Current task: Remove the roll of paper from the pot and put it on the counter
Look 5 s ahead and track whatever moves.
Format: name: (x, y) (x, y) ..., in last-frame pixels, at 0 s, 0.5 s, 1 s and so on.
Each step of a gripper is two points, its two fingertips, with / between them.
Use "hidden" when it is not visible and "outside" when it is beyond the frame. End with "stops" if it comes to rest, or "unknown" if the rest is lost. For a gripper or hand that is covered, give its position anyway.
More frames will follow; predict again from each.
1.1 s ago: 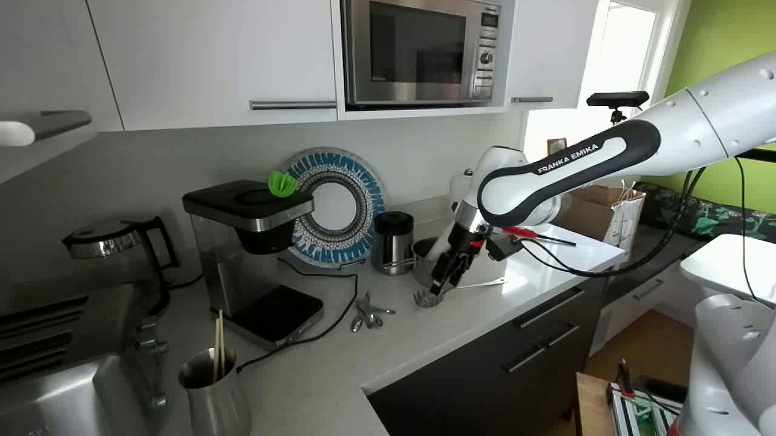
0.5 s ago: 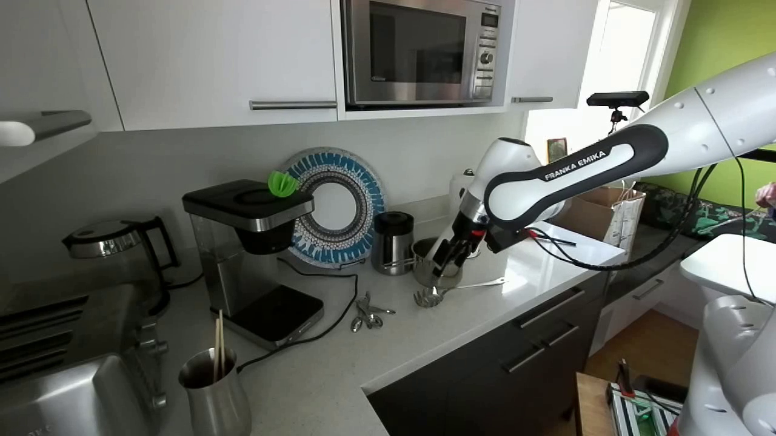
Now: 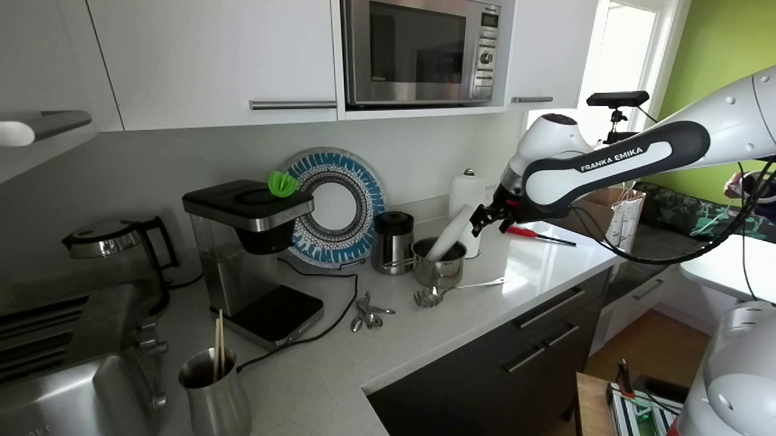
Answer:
gripper: (501, 230)/(476, 235) (537, 220)/(512, 228) (538, 219)/(517, 230) (525, 195)/(514, 211) (508, 182)/(499, 197) (504, 193)/(500, 207) (504, 201)/(499, 213) (491, 202)/(486, 214) (473, 206)/(468, 217) (464, 213)/(461, 220) (464, 210)/(464, 211)

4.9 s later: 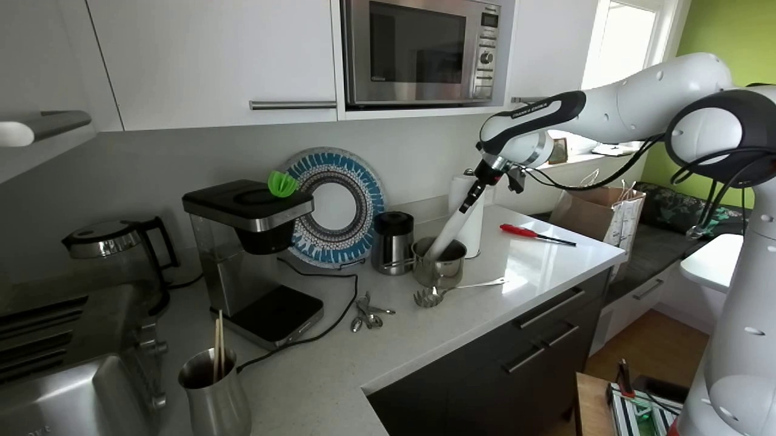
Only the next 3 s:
white roll of paper: (447, 231) (474, 215) (500, 199) (542, 201) (559, 201) (544, 201) (506, 195)
gripper: (464, 210)/(463, 212) (474, 196)/(473, 196) (524, 173)/(523, 173) (562, 178)/(561, 178) (582, 188)/(580, 188) (561, 182)/(560, 182) (529, 180)/(527, 181)

